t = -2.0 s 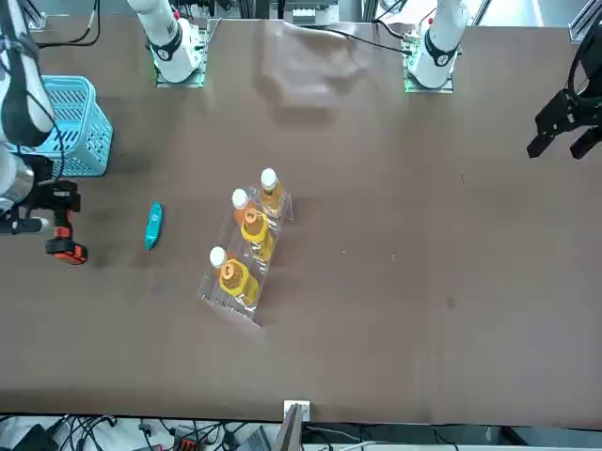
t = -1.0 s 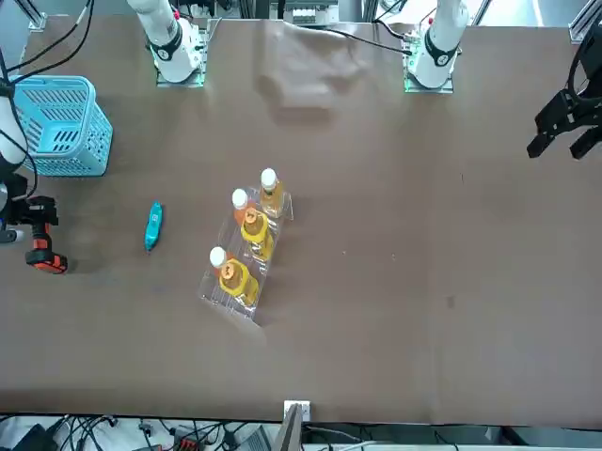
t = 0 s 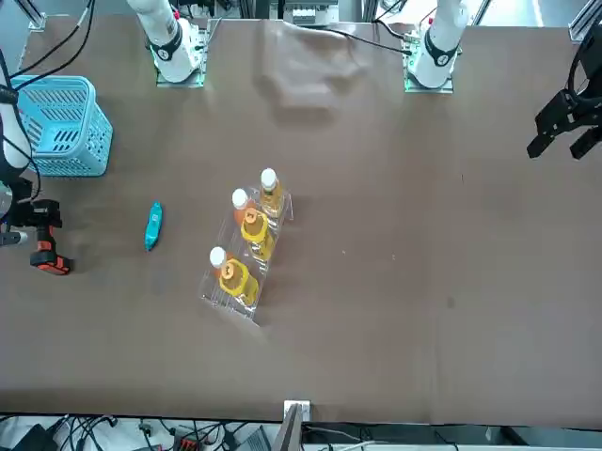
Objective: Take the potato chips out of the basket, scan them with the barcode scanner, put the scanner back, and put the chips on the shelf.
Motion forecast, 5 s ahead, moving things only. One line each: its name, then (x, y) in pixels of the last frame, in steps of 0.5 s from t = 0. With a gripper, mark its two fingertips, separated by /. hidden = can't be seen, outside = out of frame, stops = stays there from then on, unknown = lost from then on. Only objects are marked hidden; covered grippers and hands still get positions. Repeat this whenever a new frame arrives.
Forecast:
left gripper: (61, 221)/(57, 208) (62, 221)/(58, 207) (65, 221)/(61, 207) (67, 223)/(61, 207) (64, 224)/(55, 209) (49, 225)/(46, 210) (39, 221)/(47, 209) (36, 222)/(53, 212) (89, 225)/(84, 213) (112, 228)/(108, 220) (141, 240)/(134, 230)

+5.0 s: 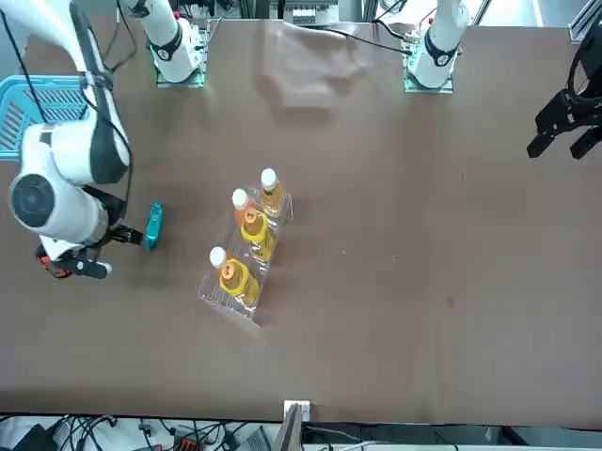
left gripper: (141, 240)/(134, 230) (165, 249)/(154, 228) (168, 249)/(153, 226) (170, 243)/(150, 224) (170, 239)/(149, 224) (170, 236)/(148, 224) (170, 234)/(147, 224) (168, 232)/(148, 224) stops

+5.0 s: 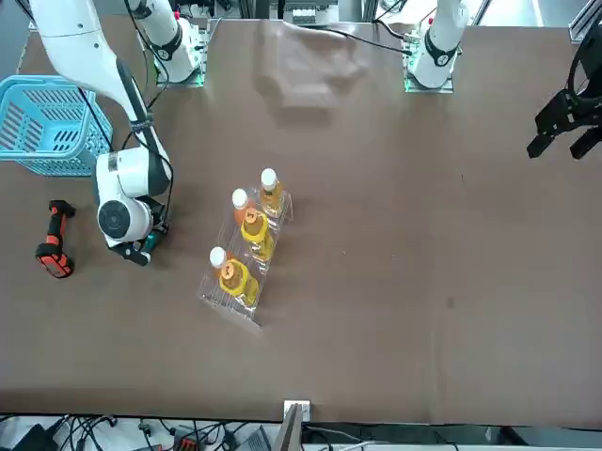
teal potato chip packet: (155, 228) (160, 230) (164, 231) (178, 232) (201, 231) (214, 235) (217, 237) (222, 236) (225, 234) stops
left gripper: (166, 229)/(149, 224) (171, 230)/(153, 224) (177, 230)/(158, 224) (191, 230)/(171, 224) (213, 229)/(195, 224) (224, 236)/(207, 228) (228, 238)/(211, 230) (231, 238)/(214, 230) (232, 239)/(216, 230) (235, 240)/(215, 228) (233, 244)/(216, 229)

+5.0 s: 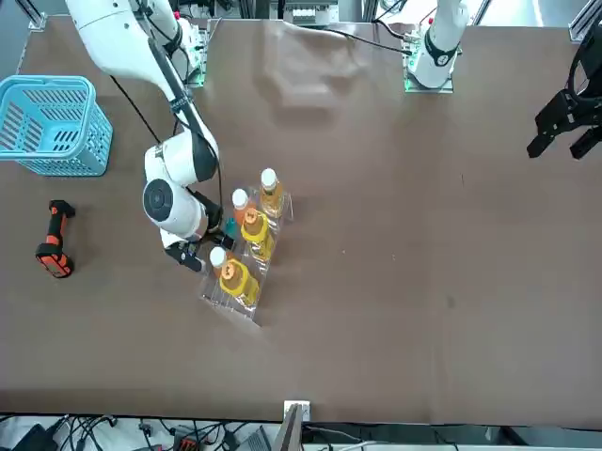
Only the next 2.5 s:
left gripper: (233, 244)/(216, 229) (214, 243)/(203, 232) (161, 241)/(154, 232) (105, 225)/(99, 216) (70, 201)/(58, 186) (71, 194)/(61, 179)

